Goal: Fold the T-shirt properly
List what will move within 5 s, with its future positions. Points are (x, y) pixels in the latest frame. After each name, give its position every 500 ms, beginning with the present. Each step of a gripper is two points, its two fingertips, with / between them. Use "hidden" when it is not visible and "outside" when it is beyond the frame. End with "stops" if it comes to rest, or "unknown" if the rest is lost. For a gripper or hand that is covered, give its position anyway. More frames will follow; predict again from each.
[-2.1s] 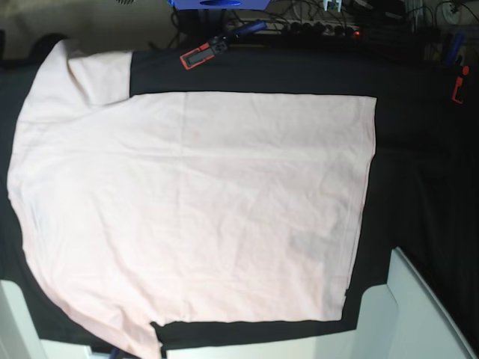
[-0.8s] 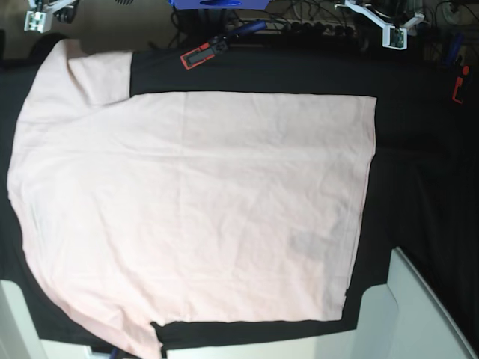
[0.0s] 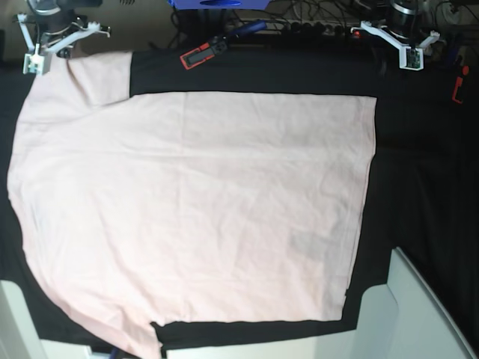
robot's left gripper: (397, 68)/(376, 65) (397, 71)/(376, 69) (397, 75)/(376, 72) (397, 75)/(376, 72) (397, 75)/(376, 73) (397, 78)/(376, 75) (398, 87)/(377, 85) (399, 94)/(378, 93) (399, 99)/(378, 97) (400, 103)/(379, 102) (400, 103)/(379, 102)
robot's right gripper: (70, 53)/(68, 53) (96, 75)/(84, 75) (90, 76)/(85, 77) (73, 89)/(72, 89) (65, 88)/(64, 88) (80, 90)/(62, 90) (40, 114)/(33, 111) (61, 146)/(61, 146) (99, 137)/(99, 137) (72, 132)/(72, 132) (109, 115)/(60, 114)

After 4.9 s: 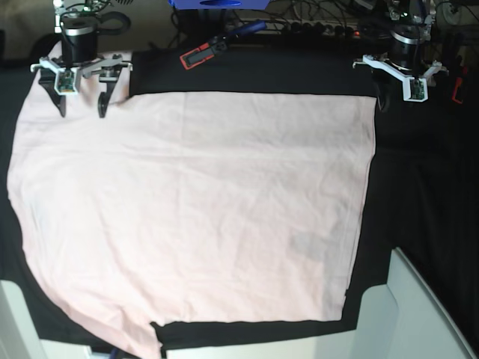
robot's left gripper: (400, 103)/(379, 102) (407, 88)/(379, 86) (414, 89)/(383, 88) (415, 89)/(383, 88) (415, 89)/(383, 87) (415, 89)/(383, 88) (411, 96)/(373, 97) (394, 86)/(355, 88) (377, 94)/(340, 100) (375, 96)/(339, 103) (358, 99)/(326, 107)
robot's right gripper: (102, 113)/(69, 113) (70, 103)/(49, 98) (49, 97)/(25, 85) (50, 91)/(30, 78) (51, 92)/(32, 79) (65, 92)/(53, 86) (64, 88)/(64, 87) stops

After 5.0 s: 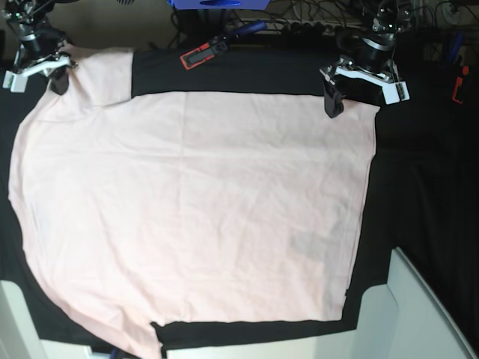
pale pink T-shirt: (183, 202) (183, 202) (183, 202) (186, 203) (190, 204) (192, 207) (190, 221) (189, 230) (189, 236) stops
robot's left gripper: (358, 99)/(326, 107) (366, 109)/(345, 116) (359, 108)/(351, 110) (360, 105)/(359, 105) (396, 127)/(395, 127) (387, 132)/(386, 132) (389, 154)/(388, 154) (386, 178)/(385, 178) (369, 191)/(368, 191) (368, 201)/(367, 201) (399, 209)/(379, 218)
robot's right gripper: (66, 88)/(66, 87) (66, 88)/(66, 87) (66, 88)/(66, 87) (63, 81)/(62, 81) (49, 100)/(49, 99) (32, 136)/(31, 136) (25, 165)/(25, 165) (29, 184)/(28, 183) (40, 204)/(39, 204) (39, 211)/(38, 211) (10, 216)/outside

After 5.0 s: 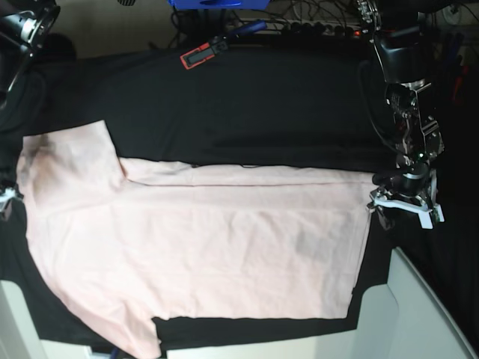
robot's left gripper: (399, 209)/(379, 218) (403, 136)/(382, 141) (406, 127)/(384, 132) (408, 124)/(386, 129) (409, 125)/(388, 129) (409, 125)/(388, 129) (409, 125)/(388, 129) (408, 124)/(386, 129) (407, 121)/(386, 126) (405, 112)/(384, 117) (405, 112)/(384, 117)
robot's right gripper: (10, 216)/outside (21, 161)/(10, 155) (36, 150)/(21, 141) (46, 150)/(32, 141) (38, 151)/(23, 142) (36, 146)/(25, 139) (36, 143)/(35, 143) (45, 184)/(44, 183) (58, 223)/(57, 223) (61, 251)/(60, 250) (56, 277)/(55, 276)

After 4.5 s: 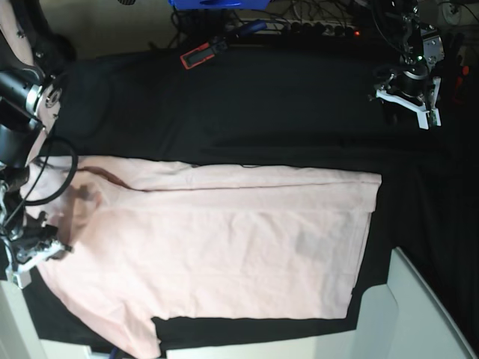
robot's left gripper: (405, 112)/(384, 117) (405, 112)/(384, 117) (405, 111)/(384, 116) (406, 111)/(385, 115) (404, 114)/(383, 119) (401, 116)/(380, 121) (403, 113)/(382, 118) (396, 131)/(376, 139) (390, 158)/(371, 169) (373, 160)/(357, 173) (364, 173)/(348, 186)
robot's right gripper: (61, 251)/(60, 250) (56, 277)/(55, 276) (60, 284)/(59, 284) (53, 288)/(42, 278) (43, 251)/(29, 229) (23, 184)/(20, 159) (35, 184)/(34, 158) (55, 182)/(54, 173) (54, 177)/(53, 176) stops

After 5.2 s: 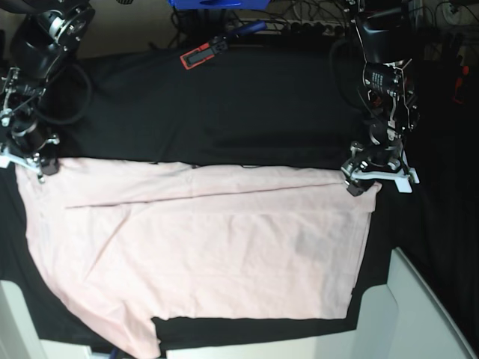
pale pink T-shirt: (192, 243) (193, 239) (193, 235) (193, 219) (194, 189) (195, 173) stops
robot's left gripper: (361, 174)/(345, 188) (352, 181)/(348, 186) (356, 165)/(355, 166) (364, 143)/(363, 144) (380, 100)/(379, 101) (385, 99)/(384, 101) (409, 95)/(390, 107) (399, 98)/(379, 109) (400, 98)/(393, 101) (446, 78)/(440, 81) (448, 76)/(441, 80)
robot's right gripper: (53, 173)/(53, 172) (53, 174)/(53, 173) (53, 174)/(53, 173) (38, 148)/(38, 147) (40, 112)/(40, 111) (48, 97)/(48, 96) (18, 86)/(18, 66) (22, 123)/(11, 108) (99, 111)/(83, 100) (135, 102)/(119, 90) (158, 106)/(141, 96)

